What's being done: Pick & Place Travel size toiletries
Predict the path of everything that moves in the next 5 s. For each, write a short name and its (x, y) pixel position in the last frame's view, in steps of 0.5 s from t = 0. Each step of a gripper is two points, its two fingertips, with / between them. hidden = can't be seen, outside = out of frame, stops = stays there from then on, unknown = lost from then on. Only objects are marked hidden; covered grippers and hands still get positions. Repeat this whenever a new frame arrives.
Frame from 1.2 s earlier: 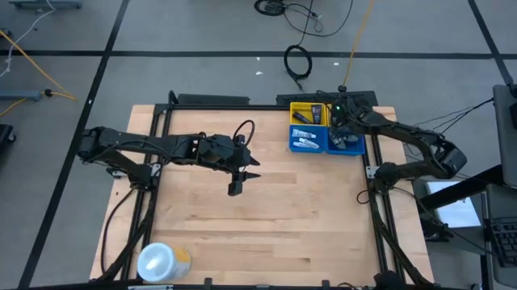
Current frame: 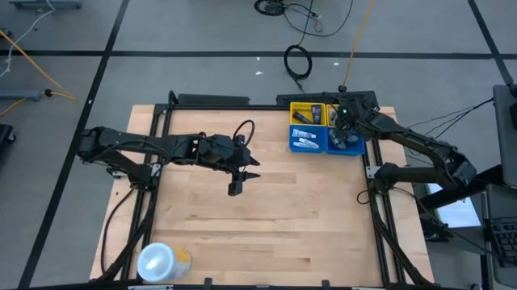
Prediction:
robot's left gripper: (261, 165)/(261, 175) (261, 165)/(261, 175) (261, 166)/(261, 176) (255, 160)/(256, 171) (226, 155)/(227, 166) (211, 156)/(212, 164) (211, 165)/(212, 173) stops
robot's right gripper: (347, 119)/(356, 111) (337, 120)/(346, 113) (305, 154)/(306, 144) (313, 168)/(313, 161) (320, 178)/(318, 170) (320, 182)/(318, 175) (319, 179)/(318, 172) (320, 178)/(319, 171) (327, 170)/(326, 163) stops

